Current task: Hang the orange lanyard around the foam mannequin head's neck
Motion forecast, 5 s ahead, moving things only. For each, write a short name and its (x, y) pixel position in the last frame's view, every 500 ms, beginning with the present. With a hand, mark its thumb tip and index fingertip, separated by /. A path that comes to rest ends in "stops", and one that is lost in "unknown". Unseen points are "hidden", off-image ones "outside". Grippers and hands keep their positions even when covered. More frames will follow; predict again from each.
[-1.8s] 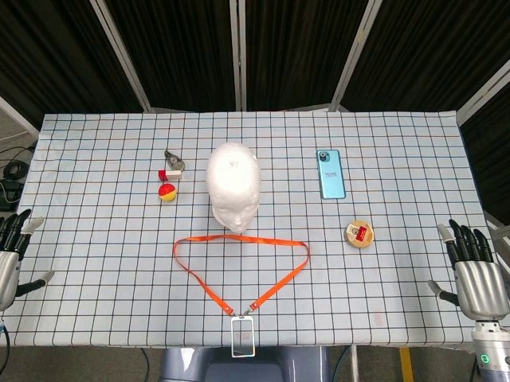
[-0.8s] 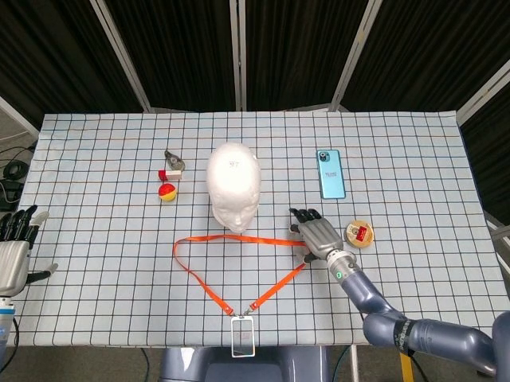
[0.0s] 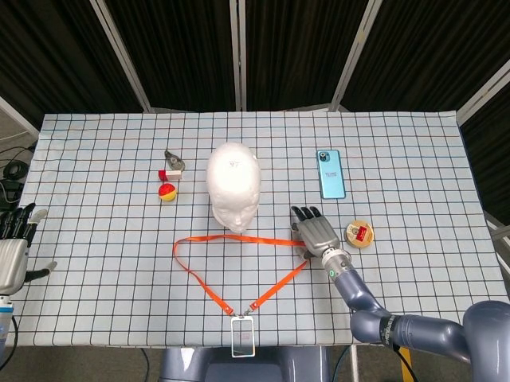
orange lanyard with badge holder: (241, 283) (241, 283) (242, 284) (243, 285) (243, 285) (244, 285) (244, 286) (242, 286) (238, 264) (232, 227) (232, 200)
left robot hand: (56, 263)/(46, 211) (57, 263)/(49, 211) (97, 247)/(97, 202) (156, 238)/(161, 213) (183, 240)/(187, 229) (187, 243)/(190, 236) (188, 243)/(190, 238) (181, 239)/(184, 236) (173, 220)/(175, 216) (166, 193)/(169, 189) (161, 171)/(163, 168)
right robot hand: (299, 249)/(294, 236) (303, 248)/(300, 241) (303, 251)/(302, 245) (304, 252)/(303, 245) (305, 251)/(304, 245) (306, 252)/(305, 246) (308, 253)/(306, 247) (302, 251)/(300, 247) (292, 235)/(289, 230) (281, 209)/(279, 203) (285, 171)/(285, 165)

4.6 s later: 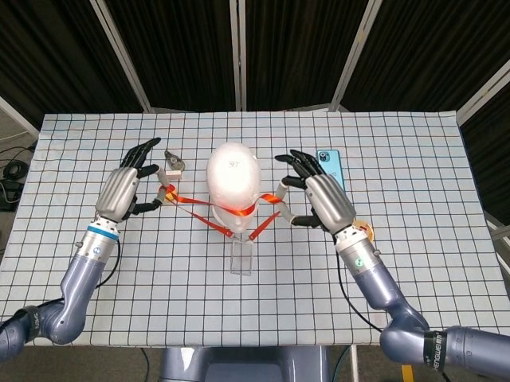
orange lanyard with badge holder: (231, 222) (232, 195) (229, 177) (237, 191) (246, 207) (249, 210) (249, 210) (249, 210) (249, 210) (249, 211) (251, 221)
left robot hand: (164, 189)/(167, 185) (160, 166)/(163, 163) (154, 150)/(156, 146) (159, 163)/(152, 126) (158, 170)/(147, 118) (121, 196)/(111, 142) (80, 237)/(68, 181) (73, 248)/(62, 194) (74, 248)/(63, 194) stops
right robot hand: (280, 204)/(277, 198) (287, 163)/(287, 157) (290, 144)/(290, 138) (293, 153)/(298, 116) (302, 157)/(308, 105) (340, 185)/(329, 151) (339, 241)/(317, 221) (291, 262)/(270, 248) (268, 264)/(250, 248) (264, 267)/(243, 252) (269, 289)/(246, 275)

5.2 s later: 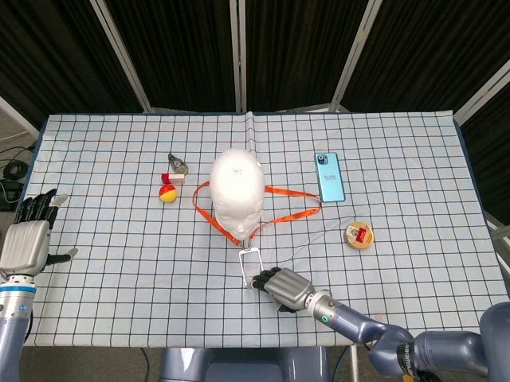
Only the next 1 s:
orange lanyard with badge holder: (253, 224) (257, 238) (257, 238)
right robot hand: (272, 298)/(248, 284) (276, 320)/(251, 310) (290, 302)/(261, 284)

